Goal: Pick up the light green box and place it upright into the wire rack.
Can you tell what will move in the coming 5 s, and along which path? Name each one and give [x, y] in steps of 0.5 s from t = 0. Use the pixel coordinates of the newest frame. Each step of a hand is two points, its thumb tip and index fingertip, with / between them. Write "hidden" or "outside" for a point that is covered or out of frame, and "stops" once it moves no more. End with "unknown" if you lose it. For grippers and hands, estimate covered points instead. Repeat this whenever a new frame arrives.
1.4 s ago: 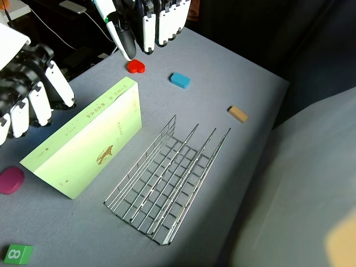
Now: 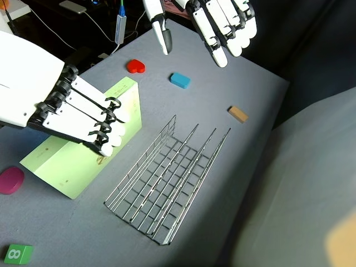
light green box: [86, 138] [86, 138] [86, 138] [85, 138] [80, 136] [81, 126] [97, 115] [121, 112] [130, 120] [135, 132] [140, 143]
left robot hand: [65, 107]/[127, 117] [77, 109]/[139, 113] [86, 111]/[140, 113] [91, 111]/[132, 113] [94, 109]/[119, 112] [93, 91]/[122, 97] [103, 64]/[140, 69] [124, 59]/[164, 63] [136, 72]/[174, 75] [145, 91]/[180, 94] [151, 108]/[182, 111]
right robot hand: [167, 53]/[222, 66] [174, 51]/[228, 64] [177, 50]/[229, 63] [175, 51]/[228, 64] [175, 50]/[228, 63] [174, 50]/[227, 63] [174, 50]/[226, 63] [173, 50]/[224, 63] [172, 50]/[222, 64] [171, 50]/[221, 64] [167, 51]/[218, 66]

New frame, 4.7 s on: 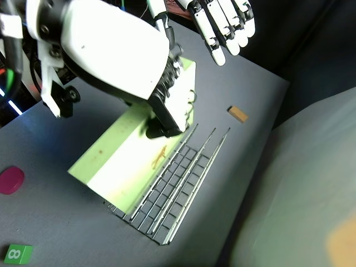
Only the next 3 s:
light green box: [137, 137] [141, 147] [145, 157] [146, 156] [149, 156] stops
left robot hand: [149, 99]/[183, 102] [152, 113]/[181, 117] [156, 127]/[179, 132] [157, 127]/[181, 132] [150, 126]/[192, 133] [125, 131]/[190, 134] [71, 119]/[123, 121]
right robot hand: [170, 50]/[221, 64] [165, 52]/[217, 68] [161, 55]/[213, 72] [157, 59]/[210, 77] [152, 63]/[205, 82] [144, 67]/[196, 88] [140, 70]/[182, 78]

